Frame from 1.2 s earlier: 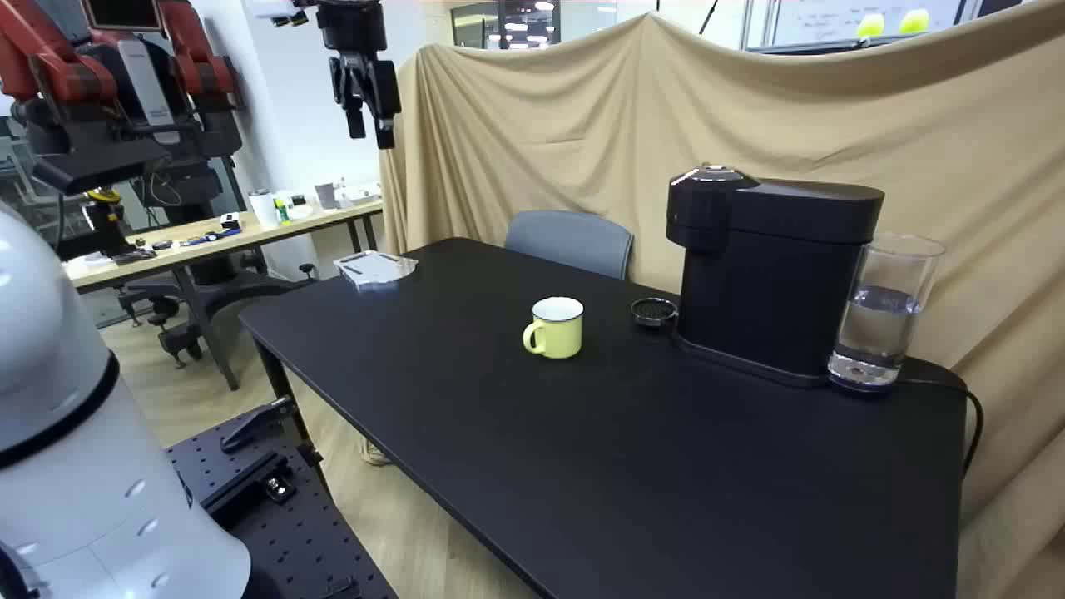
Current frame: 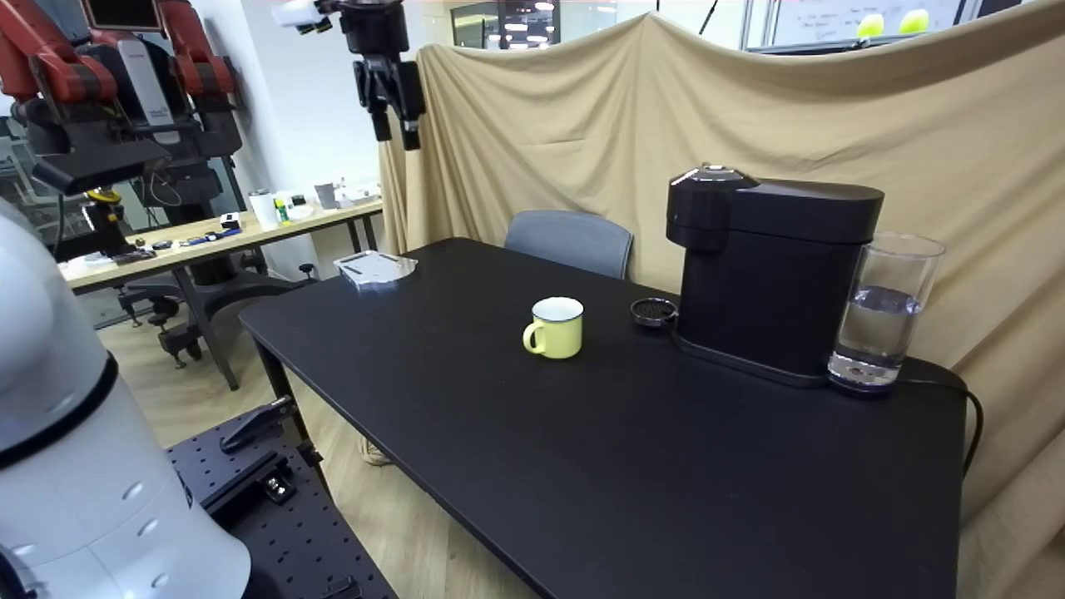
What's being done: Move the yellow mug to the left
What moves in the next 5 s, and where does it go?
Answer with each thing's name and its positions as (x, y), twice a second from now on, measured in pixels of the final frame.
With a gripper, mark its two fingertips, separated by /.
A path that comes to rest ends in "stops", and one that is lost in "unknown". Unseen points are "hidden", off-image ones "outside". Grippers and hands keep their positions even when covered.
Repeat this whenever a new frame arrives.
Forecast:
yellow mug: (556, 328) (556, 328) (556, 328) (556, 328) (556, 328) (556, 328) (556, 328) (558, 326) (565, 320) (560, 309) (527, 280)
gripper: (412, 148)/(386, 140) (538, 192)/(507, 186) (549, 233)/(517, 225) (560, 250)/(530, 241) (583, 290)/(552, 281) (560, 290)/(531, 282) (554, 307)/(527, 297) (560, 318)/(540, 309) (559, 307)/(554, 304) (552, 302)/(550, 300) (515, 273)/(512, 272)

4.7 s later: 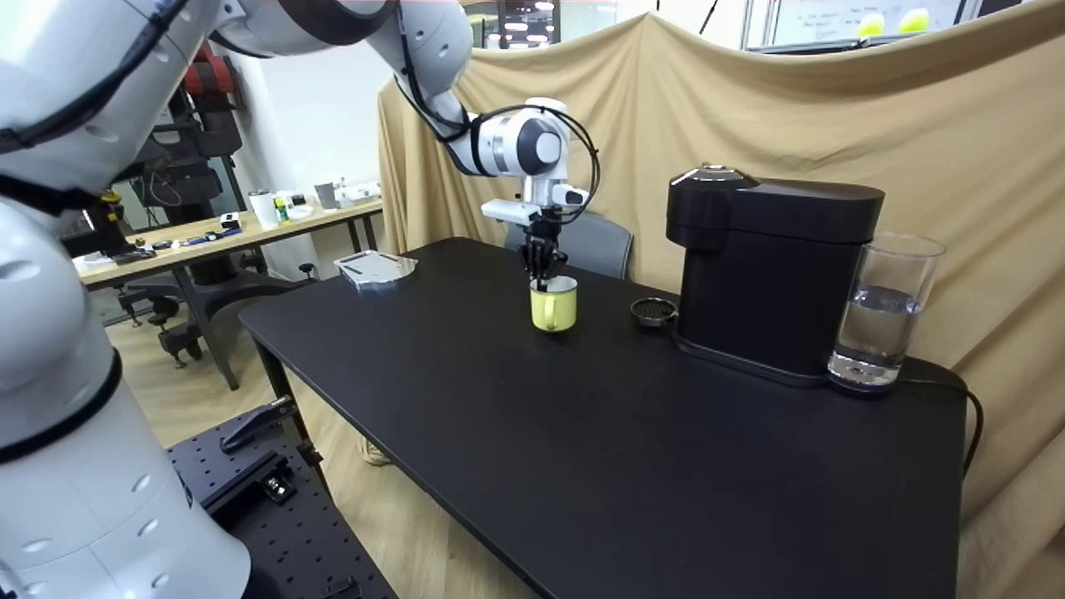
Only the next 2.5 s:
yellow mug: (554, 304) (513, 269) (476, 268) (446, 287) stops
gripper: (543, 295)/(540, 294) (501, 263)/(498, 262) (464, 262)/(460, 262) (434, 280)/(431, 279) (430, 288)/(426, 288) (441, 293)/(425, 291)

